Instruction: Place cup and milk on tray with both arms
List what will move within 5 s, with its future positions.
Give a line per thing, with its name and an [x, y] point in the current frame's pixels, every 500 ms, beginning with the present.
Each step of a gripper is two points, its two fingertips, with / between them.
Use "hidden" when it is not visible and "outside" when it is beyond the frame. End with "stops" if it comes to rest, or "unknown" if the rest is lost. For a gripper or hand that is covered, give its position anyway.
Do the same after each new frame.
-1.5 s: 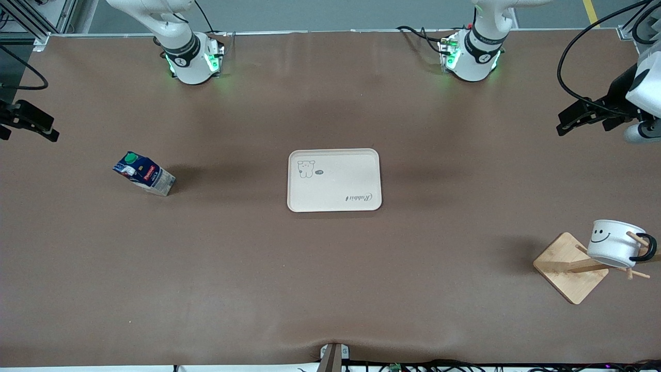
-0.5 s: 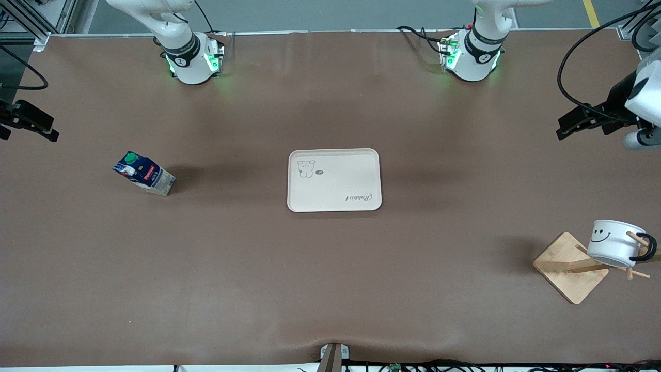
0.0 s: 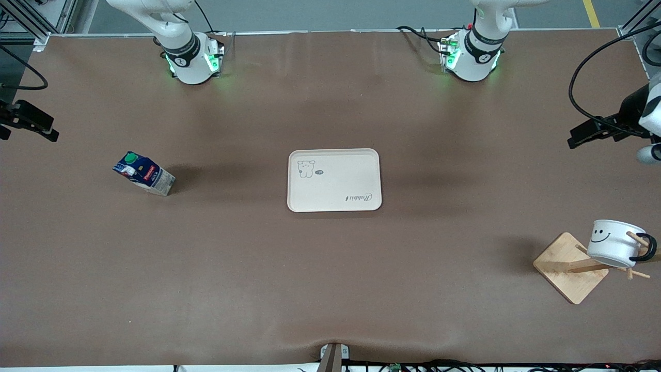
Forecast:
robot's left gripper: [573, 145]/[613, 138] [580, 146]/[621, 138] [579, 147]/[620, 139] [578, 148]/[620, 140] [578, 148]/[620, 140] [594, 156]/[634, 147] [612, 170]/[651, 159] [619, 178]/[658, 167] [621, 179]/[660, 167] [624, 180]/outside [634, 179]/outside

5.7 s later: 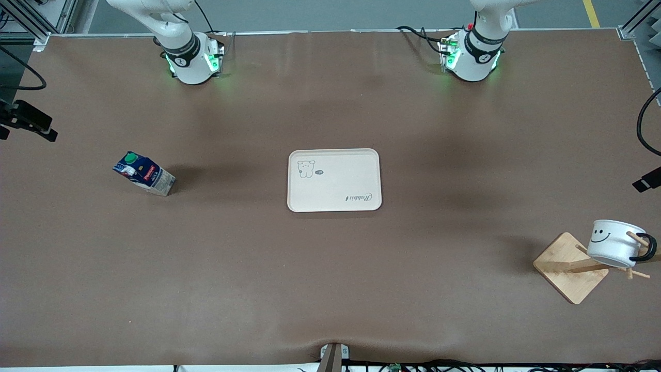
white smiley cup: [618, 244] [618, 244] [618, 244] [618, 244] [618, 244] [618, 244] [617, 244] [617, 245] [613, 241] [608, 235] [592, 227]
robot's left gripper: [638, 188]/outside [641, 193]/outside [640, 194]/[660, 172] [639, 197]/[657, 175] [626, 215]/[639, 193] [604, 233]/[618, 212] [596, 242]/[612, 228] [596, 239]/[601, 235] [592, 238]/[595, 237] [584, 227]/[587, 226] [574, 218]/[577, 217]
robot's right gripper: [9, 135]/[53, 138] [9, 136]/[53, 138] [9, 136]/[53, 138] [9, 136]/[53, 138] [9, 136]/[53, 138] [6, 135]/[50, 138] [6, 136]/[51, 139] [5, 148]/[49, 151] stops

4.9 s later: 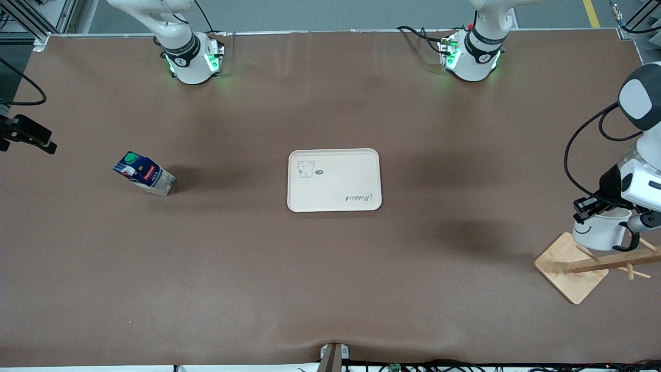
white smiley cup: [603, 228] [540, 219] [474, 206] hidden [368, 173] [365, 174] stops
blue milk carton: [145, 174] [145, 174] [145, 174] [145, 174] [145, 174] [145, 174] [145, 174] [145, 174] [145, 174] [139, 174] [192, 170]
robot's left gripper: [578, 219]/[581, 218] [520, 209]/[523, 208] [441, 195]/[443, 193] [380, 183]/[382, 181] [354, 175]/[356, 173] [348, 179]/[350, 177] [346, 181]/[350, 177] [342, 196]/[359, 178] [382, 207]/[407, 188] [480, 220]/[513, 207] [562, 192]/[602, 183]
robot's right gripper: [8, 147]/[52, 150] [19, 150]/[60, 152] [32, 158]/[71, 160] [40, 159]/[77, 161] [52, 167]/[86, 171] [70, 170]/[101, 174] [98, 161]/[126, 168] [111, 160]/[138, 167] [125, 161]/[147, 168] [113, 158]/[131, 163] [135, 154]/[152, 157]

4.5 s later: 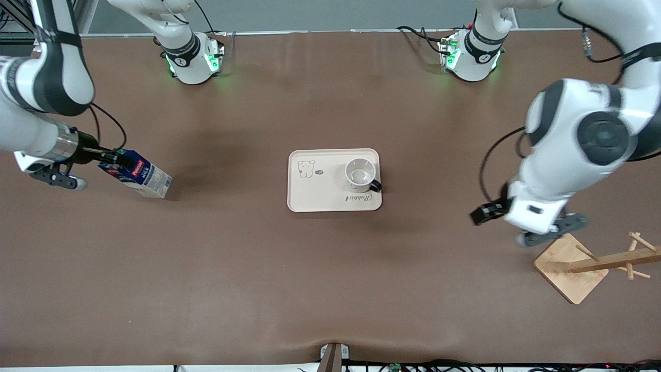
blue milk carton: [137, 174] [190, 170] [243, 167] [274, 173] [293, 171] [308, 175] stops
robot's left gripper: [477, 220]/[510, 207] [560, 194]/[600, 184] [575, 178]/[617, 169] [582, 151]/[627, 141] [568, 139]/[613, 131] [569, 139]/[614, 131] [569, 142]/[614, 137] stops
robot's right gripper: [114, 158]/[132, 163] [133, 154]/[150, 157] [228, 144]/[246, 149] [261, 154]/[278, 159] [279, 152]/[296, 155] [294, 157]/[311, 160] [298, 153]/[313, 156] [292, 153]/[319, 157] [279, 156]/[310, 162] [183, 155]/[221, 167] [97, 163]/[138, 170]

